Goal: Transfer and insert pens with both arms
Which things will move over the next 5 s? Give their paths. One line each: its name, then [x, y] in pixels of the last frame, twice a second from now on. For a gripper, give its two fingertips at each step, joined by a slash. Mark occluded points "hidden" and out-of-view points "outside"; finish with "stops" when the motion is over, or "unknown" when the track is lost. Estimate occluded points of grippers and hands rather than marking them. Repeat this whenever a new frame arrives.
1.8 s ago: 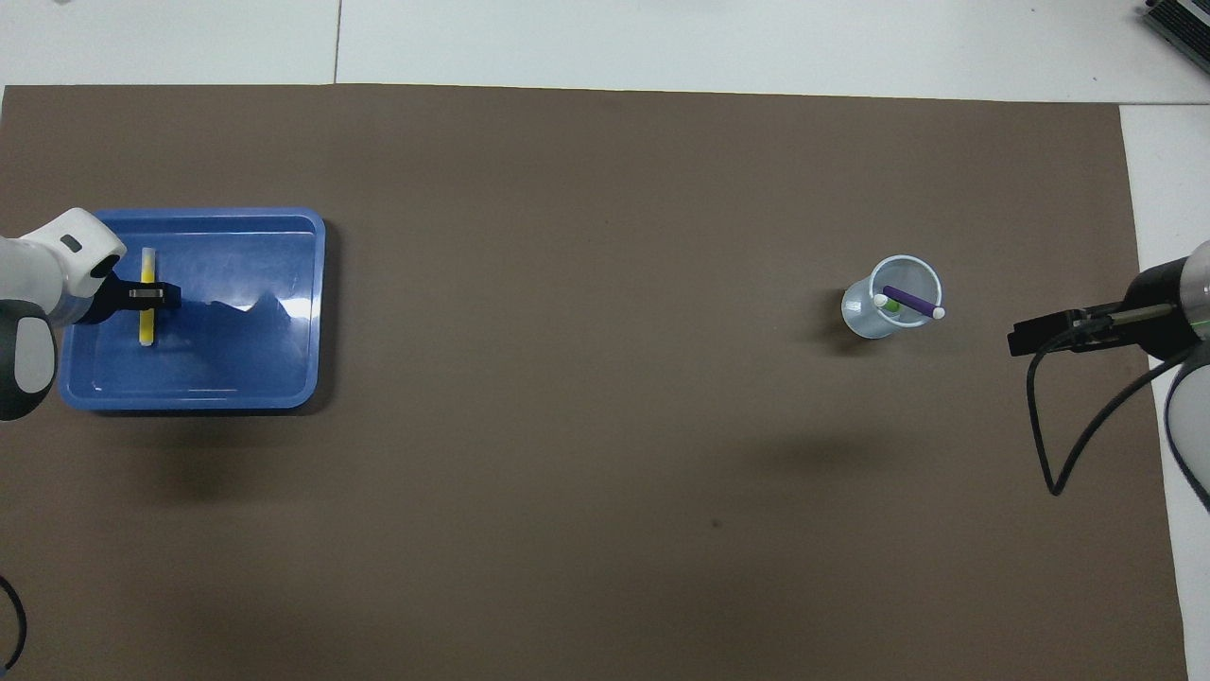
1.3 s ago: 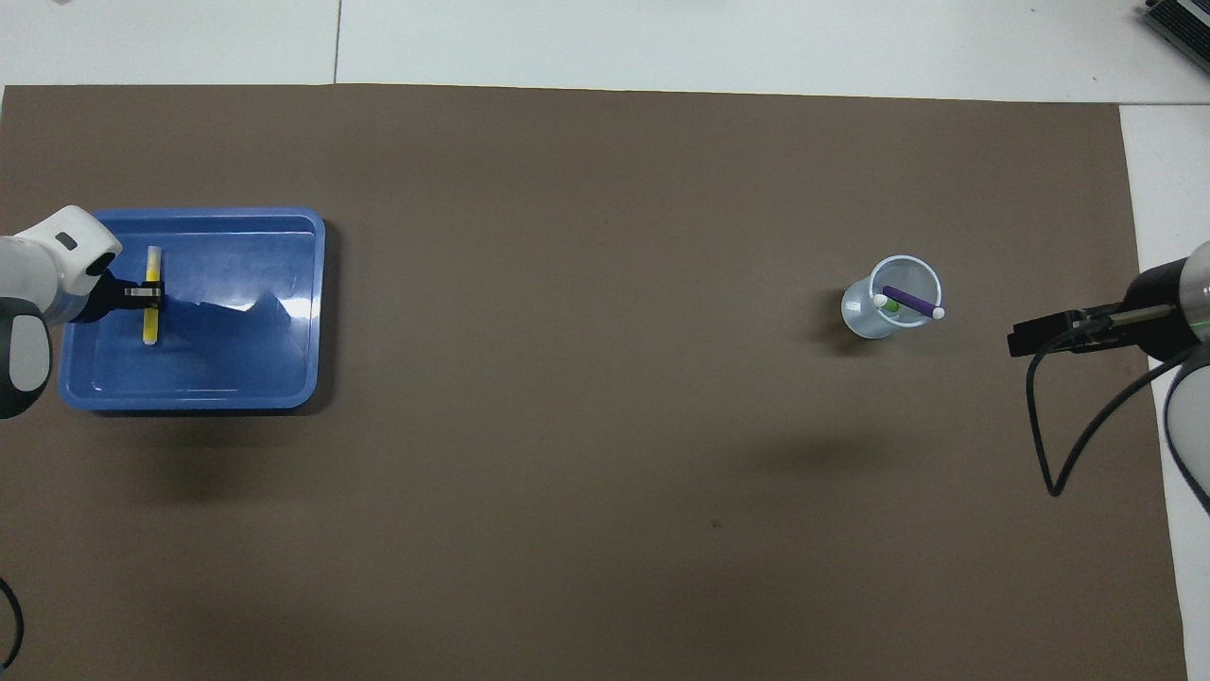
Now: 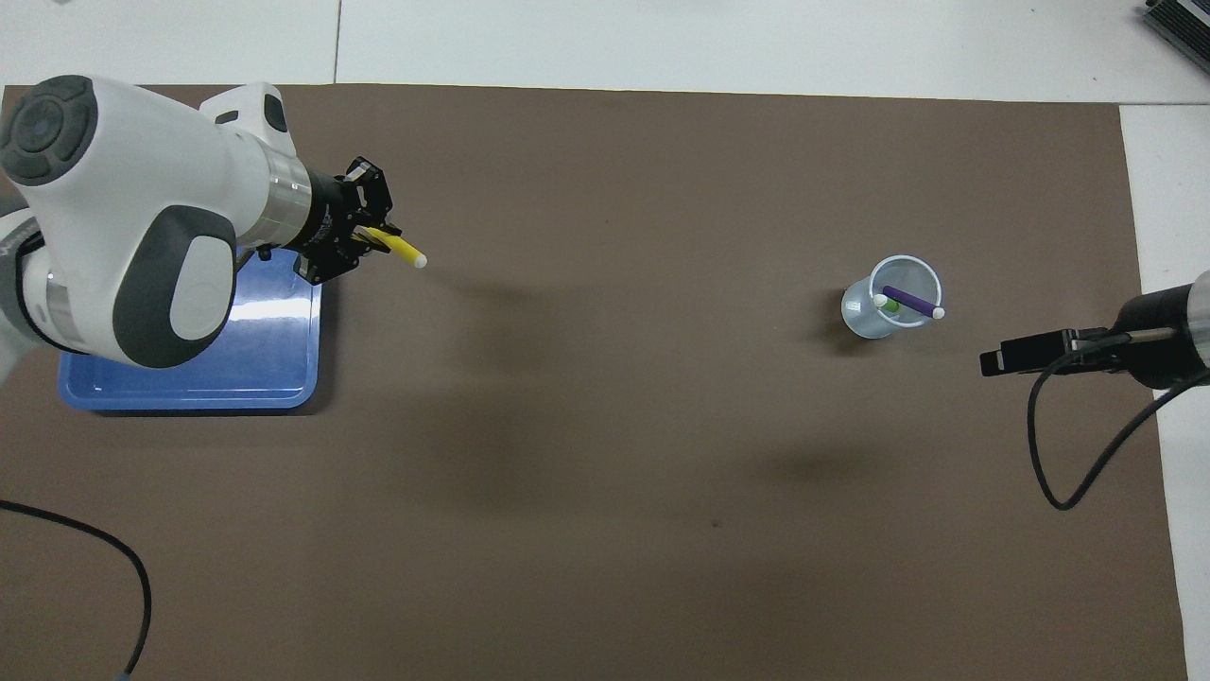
yellow pen: [382, 238] [474, 250] [593, 285] [717, 322] [774, 321] [782, 311] [782, 300] stops
robot's left gripper: [390, 227]/[383, 240] [468, 234]/[466, 249] [604, 272]/[605, 287] [710, 307]/[712, 323] [767, 307]/[770, 324] [769, 299]/[773, 316] [767, 286]/[771, 303] [774, 284]/[778, 301] stops
robot's right gripper: [1056, 364]/[986, 364] [958, 316]/[915, 307] [843, 281]/[792, 268] [841, 291]/[788, 281] [827, 296]/[792, 291] [822, 307]/[790, 303] [822, 306]/[793, 302] [824, 303]/[795, 298] stops

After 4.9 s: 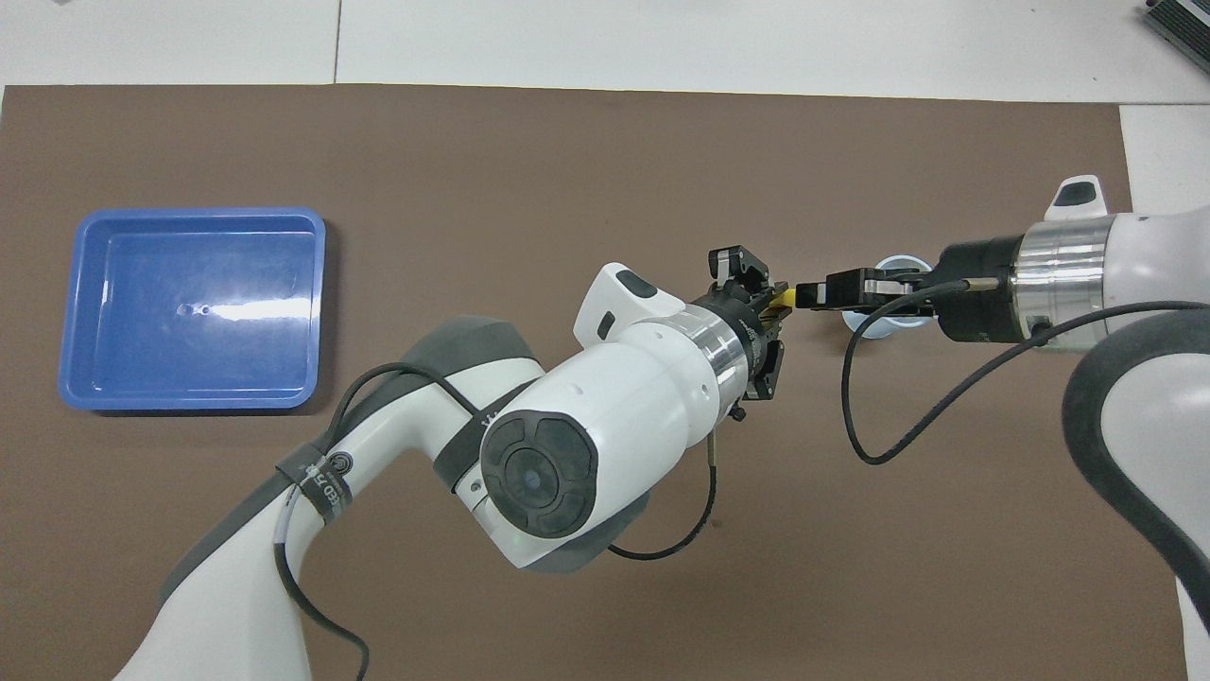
yellow pen: [788, 297] [790, 299] [903, 292] [942, 272] [917, 271] [906, 283] stops
robot's left gripper: [777, 284]/[781, 301] [750, 243]/[767, 312] [639, 182]/[655, 243] [544, 190]/[546, 256] [480, 220]/[460, 281] [443, 242]/[407, 297] [365, 247]/[302, 304] [280, 272]/[191, 308] [256, 300]/[157, 320] [238, 313]/[138, 328] [254, 319]/[158, 332]
robot's right gripper: [813, 298]/[801, 297] [831, 297]/[819, 297] [968, 293]/[952, 295] [985, 257]/[970, 260] [952, 262]/[938, 264] [986, 256]/[926, 263] [1091, 288]/[1007, 301] [1189, 325]/[1085, 343] [1189, 333]/[1086, 351] [1176, 354]/[1074, 373] [1163, 367]/[1063, 387]

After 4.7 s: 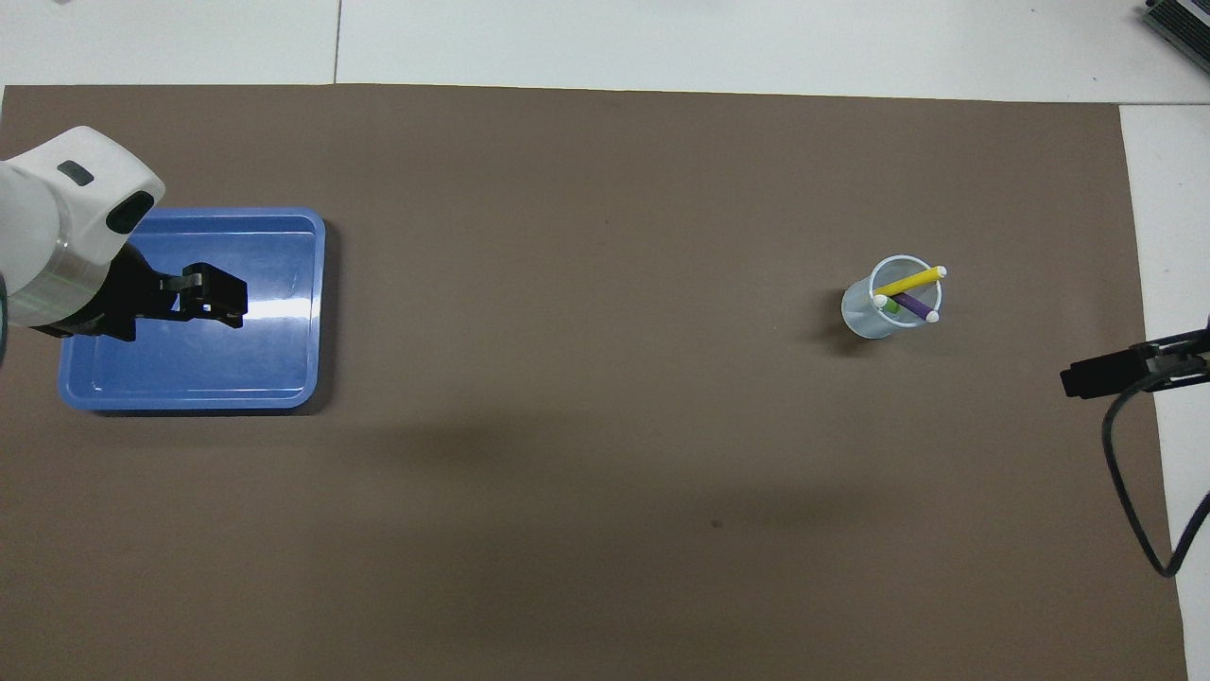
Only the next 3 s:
robot's left gripper: [233, 314]/[133, 327] [261, 320]/[165, 332] stops

